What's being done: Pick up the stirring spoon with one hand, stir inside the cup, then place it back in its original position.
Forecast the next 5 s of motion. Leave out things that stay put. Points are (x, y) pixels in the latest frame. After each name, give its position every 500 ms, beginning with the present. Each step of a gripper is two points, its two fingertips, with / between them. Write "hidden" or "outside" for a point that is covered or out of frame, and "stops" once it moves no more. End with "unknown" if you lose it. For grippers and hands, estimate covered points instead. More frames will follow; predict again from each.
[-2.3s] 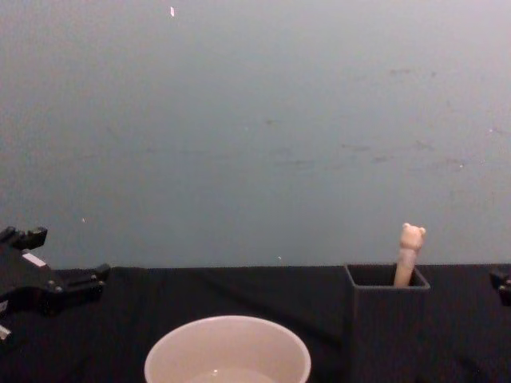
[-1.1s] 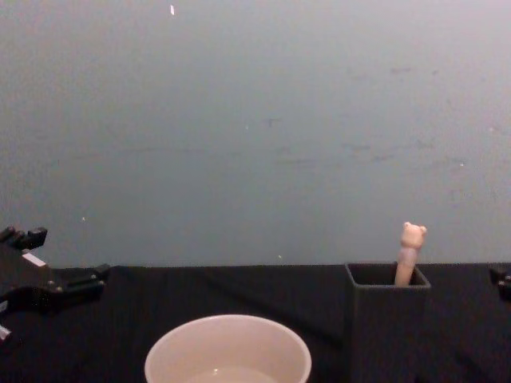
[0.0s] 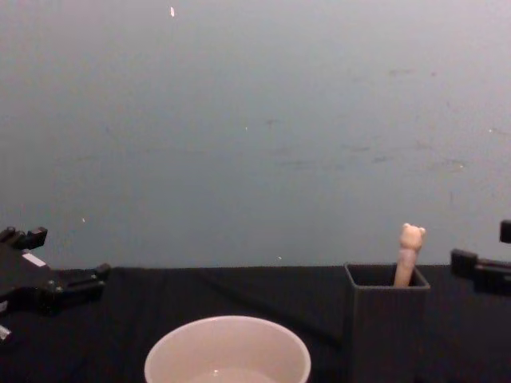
metal spoon with bear-shaped handle: (397, 306) (397, 306) (397, 306) (397, 306) (397, 306) (398, 305) (401, 305) (403, 304) (412, 242) (411, 160) (365, 144)
robot's right gripper: (459, 261)/(507, 230) (410, 251)/(459, 228) (388, 250)/(437, 231) (385, 251)/(433, 234) (386, 250)/(432, 234) (395, 246)/(422, 236) (405, 243)/(417, 239) (404, 243)/(415, 239) (422, 179)/(433, 178) (439, 78)/(450, 80) (387, 55)/(397, 58)

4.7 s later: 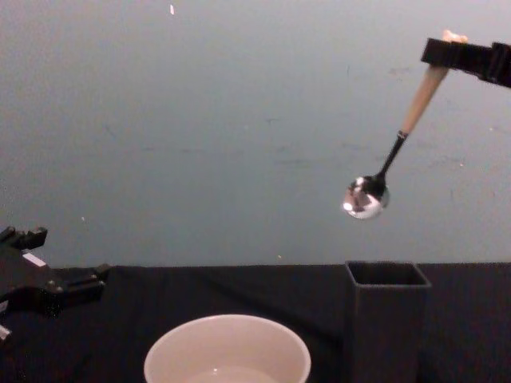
metal spoon with bear-shaped handle: (408, 125) (336, 157) (293, 234) (279, 288) (249, 298) (218, 307) (217, 303) (253, 291) (258, 328) (225, 338) (234, 332)
robot's right gripper: (431, 52)/(441, 55) (353, 79)/(363, 79) (299, 157)/(310, 152) (278, 215)/(289, 207) (258, 246)/(269, 235) (213, 254)/(225, 243) (195, 233)/(208, 224) (248, 216)/(259, 209) (255, 255)/(266, 247) (214, 267)/(226, 258) (206, 235)/(219, 229)

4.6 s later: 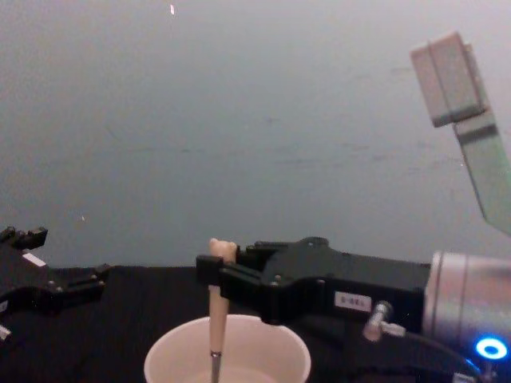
metal spoon with bear-shaped handle: (216, 339) (239, 330) (262, 321) (284, 312) (270, 305) (256, 298) (242, 291) (260, 311) (266, 320) (252, 311) (239, 303)
robot's right gripper: (206, 266)/(219, 257) (213, 228)/(226, 223) (263, 213)/(275, 208) (282, 238)/(292, 232) (241, 255)/(252, 248) (206, 249)/(219, 242) (234, 223)/(246, 218) (272, 229)/(283, 222) (251, 258)/(262, 250) (199, 256)/(212, 247) (206, 237)/(219, 231)

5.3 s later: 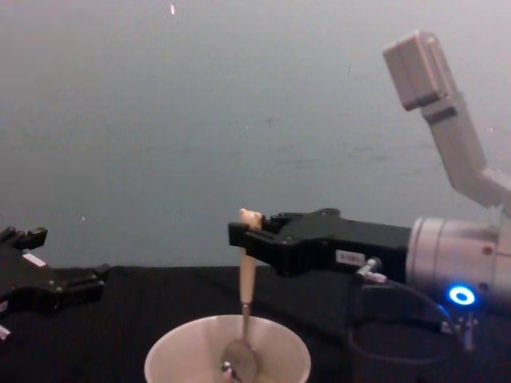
metal spoon with bear-shaped handle: (245, 298) (271, 310) (269, 297) (261, 278) (279, 236) (363, 164) (414, 169) (405, 223) (391, 276) (393, 296) (396, 302)
robot's right gripper: (234, 232)/(246, 225) (270, 237)/(281, 230) (240, 254)/(251, 245) (230, 223)/(243, 216) (281, 162)/(293, 160) (380, 87)/(391, 89) (441, 91)/(451, 93) (417, 145)/(428, 144) (392, 212)/(403, 209) (393, 234)/(404, 232) (397, 240)/(408, 238)

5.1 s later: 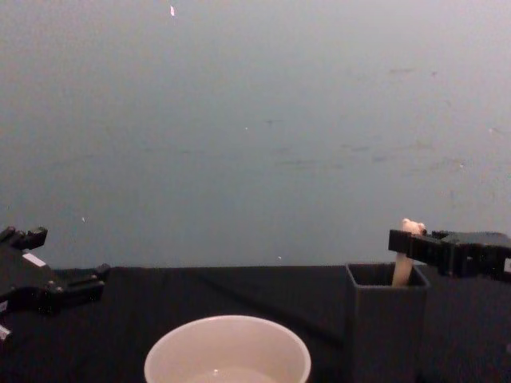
robot's right gripper: (397, 240)/(408, 238) (392, 239)/(410, 236) (380, 240)/(419, 233) (384, 188)/(436, 182) (457, 185)/outside (465, 283)/outside stops

